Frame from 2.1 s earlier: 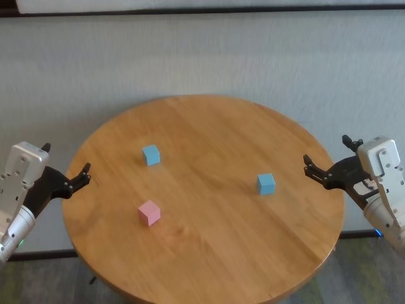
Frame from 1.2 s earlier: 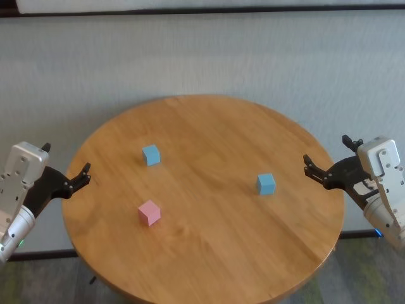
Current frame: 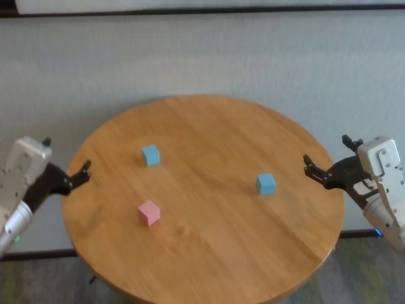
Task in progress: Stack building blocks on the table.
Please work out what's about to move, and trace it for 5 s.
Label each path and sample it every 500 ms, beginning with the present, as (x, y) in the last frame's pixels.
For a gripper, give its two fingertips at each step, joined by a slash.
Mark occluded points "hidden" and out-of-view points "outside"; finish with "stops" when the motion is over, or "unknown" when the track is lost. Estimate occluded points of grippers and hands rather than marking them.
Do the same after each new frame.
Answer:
pink cube: (149, 213) (149, 213) (149, 213) (149, 213) (149, 213) (149, 213) (149, 213) (149, 213) (154, 214) (162, 217) (165, 217)
robot's left gripper: (48, 139)/(85, 160) (74, 139)/(110, 166) (113, 154)/(147, 181) (124, 173)/(157, 194) (128, 182)/(158, 202) (135, 190)/(164, 212) (139, 197)/(166, 219) (142, 201)/(168, 223) (141, 202)/(168, 223) stops

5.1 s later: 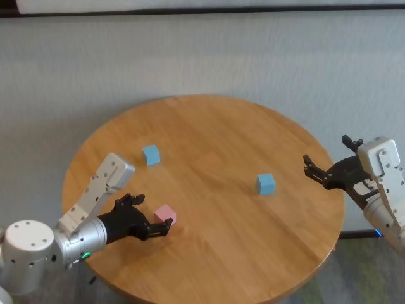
pink cube: (165, 217) (165, 217) (165, 217) (165, 217) (166, 218) (170, 213) (178, 195) (186, 178) (192, 180) (198, 186) (201, 191)
robot's left gripper: (142, 199)/(169, 220) (148, 199)/(174, 221) (154, 201)/(179, 223) (159, 204)/(180, 224) (163, 208)/(176, 221) (162, 206)/(172, 216) (165, 183)/(175, 193) (179, 166)/(189, 177) (189, 172)/(198, 183) (196, 176)/(205, 187) (199, 180)/(208, 191)

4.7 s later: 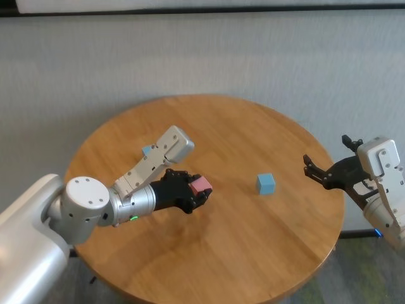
pink cube: (201, 188) (201, 193) (200, 197) (199, 199) stops
robot's left gripper: (197, 178)/(206, 188) (199, 183)/(208, 193) (198, 188)/(207, 198) (197, 188)/(206, 199) (193, 180)/(207, 196) (175, 156)/(197, 179) (149, 133)/(176, 159) (147, 133)/(174, 159) (150, 134)/(176, 160) stops
robot's right gripper: (304, 158)/(339, 140) (304, 158)/(339, 140) (304, 158)/(339, 140) (304, 158)/(339, 140) (304, 158)/(339, 140) (304, 158)/(339, 140) (303, 160)/(337, 142) (289, 170)/(323, 155) (271, 181)/(304, 167) (261, 188)/(294, 174) (254, 188)/(287, 175)

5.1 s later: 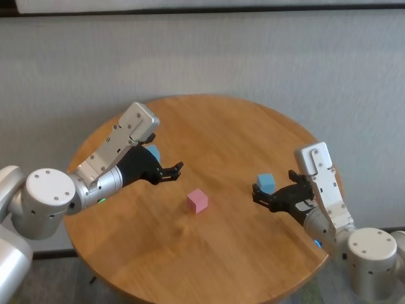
blue cube: (266, 184) (266, 184) (266, 184) (266, 184) (266, 184) (266, 184) (266, 184) (266, 184) (265, 183) (261, 178) (241, 175)
robot's right gripper: (253, 188)/(286, 175) (248, 185)/(281, 173) (247, 182)/(280, 172) (248, 183)/(281, 173) (248, 183)/(280, 173) (248, 184)/(281, 174) (249, 186)/(281, 177) (250, 187)/(280, 178) (256, 187)/(275, 181) (254, 184)/(267, 179) (234, 179)/(246, 174)

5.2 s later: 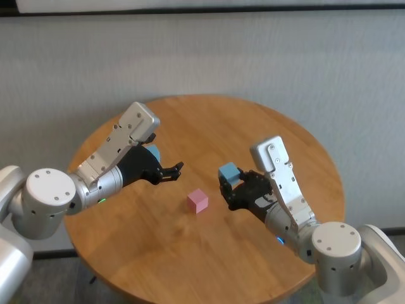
blue cube: (229, 174) (221, 184) (215, 192) (213, 195) (209, 196) (206, 197) (204, 194) (205, 193) stops
robot's right gripper: (225, 181)/(237, 175) (212, 190)/(224, 184) (207, 199)/(218, 191) (205, 202)/(216, 195) (201, 204)/(212, 196) (198, 205)/(209, 197) (197, 203)/(208, 195) (197, 200)/(208, 193) stops

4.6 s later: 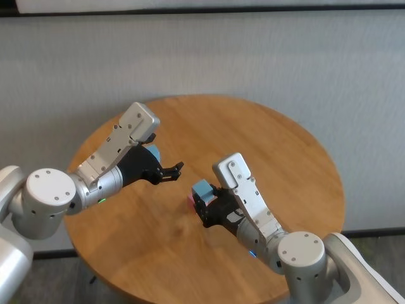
robot's left gripper: (151, 135)/(178, 161) (151, 135)/(178, 161) (151, 135)/(178, 161) (151, 135)/(178, 161) (151, 135)/(178, 161) (151, 135)/(178, 161) (151, 135)/(178, 161) (151, 135)/(178, 161) (151, 135)/(177, 161) (139, 133)/(166, 158) (120, 135)/(149, 156)
robot's right gripper: (195, 198)/(206, 191) (195, 198)/(206, 191) (194, 199)/(205, 192) (192, 200)/(204, 193) (190, 200)/(206, 190) (188, 190)/(215, 175) (212, 170)/(244, 152) (253, 166)/(285, 149) (270, 168)/(302, 152) stops

